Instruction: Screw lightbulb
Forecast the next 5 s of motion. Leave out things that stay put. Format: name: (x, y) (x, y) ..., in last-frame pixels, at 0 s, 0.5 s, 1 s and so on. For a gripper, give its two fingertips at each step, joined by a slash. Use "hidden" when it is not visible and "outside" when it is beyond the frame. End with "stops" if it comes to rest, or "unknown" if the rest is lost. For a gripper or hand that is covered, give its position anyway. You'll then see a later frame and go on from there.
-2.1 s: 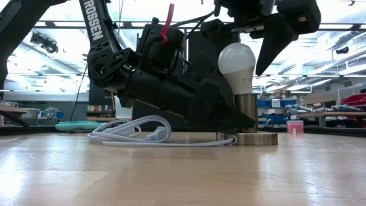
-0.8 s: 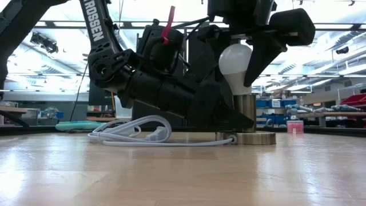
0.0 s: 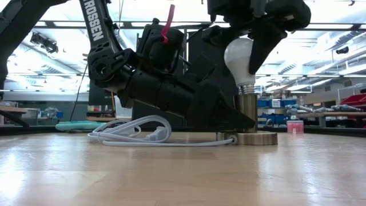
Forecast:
white lightbulb: (242, 65) (242, 68) (242, 69) (243, 69) (244, 65) (245, 64) (246, 66) (243, 68) (241, 71) (239, 74) (238, 75)
brass lamp base with white cord: (246, 122) (246, 122) (246, 122) (247, 122) (249, 122) (250, 122) (251, 121) (248, 121) (242, 120) (237, 120) (233, 121)
robot's left gripper: (246, 127)/(253, 129) (246, 127)/(253, 129) (246, 127)/(253, 129) (246, 127)/(253, 129) (249, 127)/(254, 129) (253, 125)/(256, 127) (253, 123)/(257, 125) (248, 123)/(255, 124) (239, 120)/(249, 122) (233, 120)/(244, 122) (231, 123)/(242, 125)
robot's right gripper: (252, 72)/(226, 75) (250, 73)/(224, 77) (251, 78)/(225, 81) (253, 79)/(228, 81) (260, 75)/(227, 77) (263, 82)/(226, 78) (260, 82)/(224, 79) (255, 82)/(229, 84) (245, 84)/(237, 91) (233, 86)/(239, 94) (226, 88)/(241, 95)

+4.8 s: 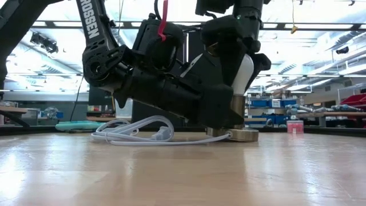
white lightbulb: (238, 75) (237, 76) (235, 77) (234, 77) (234, 77) (234, 77) (239, 73) (244, 70) (247, 67) stops
brass lamp base with white cord: (233, 121) (233, 121) (233, 121) (233, 121) (233, 121) (233, 121) (240, 122) (246, 122) (250, 122) stops
robot's left gripper: (232, 121)/(243, 123) (232, 123)/(242, 125) (231, 125)/(242, 127) (231, 126)/(242, 128) (231, 126)/(241, 129) (231, 127)/(241, 129) (232, 127)/(243, 130) (245, 129)/(252, 133) (251, 130)/(255, 132) stops
robot's right gripper: (227, 88)/(240, 95) (225, 87)/(241, 96) (219, 80)/(235, 91) (214, 60)/(228, 72) (219, 43)/(226, 53) (227, 8)/(232, 19) (251, 4)/(233, 12) (273, 22)/(236, 21) (282, 37)/(239, 33) (276, 42)/(227, 37) (279, 53)/(227, 48)

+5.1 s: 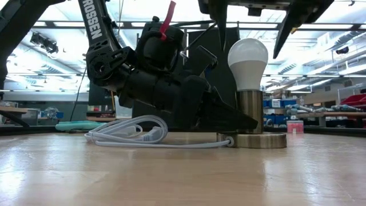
robot's right gripper: (276, 56)/(224, 49) (276, 68)/(224, 62) (271, 78)/(223, 71) (267, 77)/(223, 68) (263, 81)/(219, 73) (263, 82)/(222, 75) (268, 84)/(227, 78) (268, 83)/(226, 77) (266, 81)/(223, 76) (271, 89)/(222, 83) (262, 89)/(223, 84)

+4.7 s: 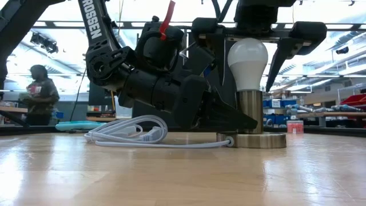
white lightbulb: (248, 66) (248, 66) (248, 66) (249, 65) (249, 65) (248, 67) (248, 69) (246, 71) (245, 71) stops
robot's left gripper: (251, 132)/(254, 134) (251, 132)/(254, 134) (251, 132)/(254, 134) (251, 132)/(254, 134) (249, 131)/(255, 132) (246, 129)/(253, 130) (246, 129)/(253, 129) (244, 127)/(252, 127) stops
robot's right gripper: (267, 90)/(221, 84) (261, 89)/(225, 84) (262, 88)/(227, 84) (264, 87)/(229, 84) (264, 85)/(230, 84) (251, 83)/(224, 85) (246, 82)/(224, 85) (233, 83)/(224, 88) (225, 70)/(214, 78) (211, 42)/(202, 56) (214, 19)/(204, 37)

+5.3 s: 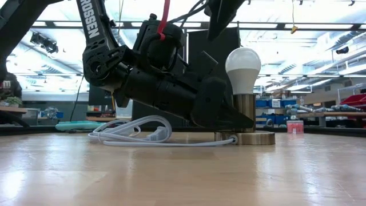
robot's right gripper: (221, 23)/(211, 41) (225, 29)/(213, 43) (223, 30)/(212, 43) (221, 29)/(211, 42) (220, 28)/(210, 42) (220, 28)/(210, 42) (220, 28)/(210, 42) (218, 27)/(209, 41) (231, 39)/(219, 47) (238, 28)/(228, 38) (274, 29)/(264, 36)

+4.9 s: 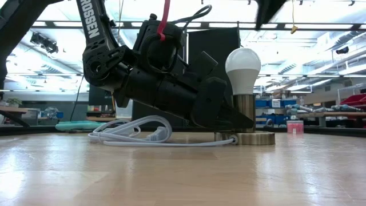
white lightbulb: (243, 72) (244, 71) (246, 70) (247, 69) (248, 68) (250, 64) stops
brass lamp base with white cord: (245, 122) (246, 122) (246, 121) (248, 121) (249, 121) (252, 121) stops
robot's left gripper: (243, 128)/(252, 129) (244, 128)/(253, 129) (246, 127)/(253, 129) (247, 127)/(254, 129) (249, 128)/(256, 129) (252, 127)/(257, 129) stops
robot's right gripper: (265, 24)/(256, 31) (297, 75)/(283, 82) (283, 86)/(265, 87) (267, 80)/(253, 81) (284, 79)/(253, 78) (280, 81)/(239, 70) (277, 80)/(236, 70) (268, 85)/(227, 78) (272, 78)/(226, 73) (273, 76)/(224, 72) (272, 82)/(225, 79)

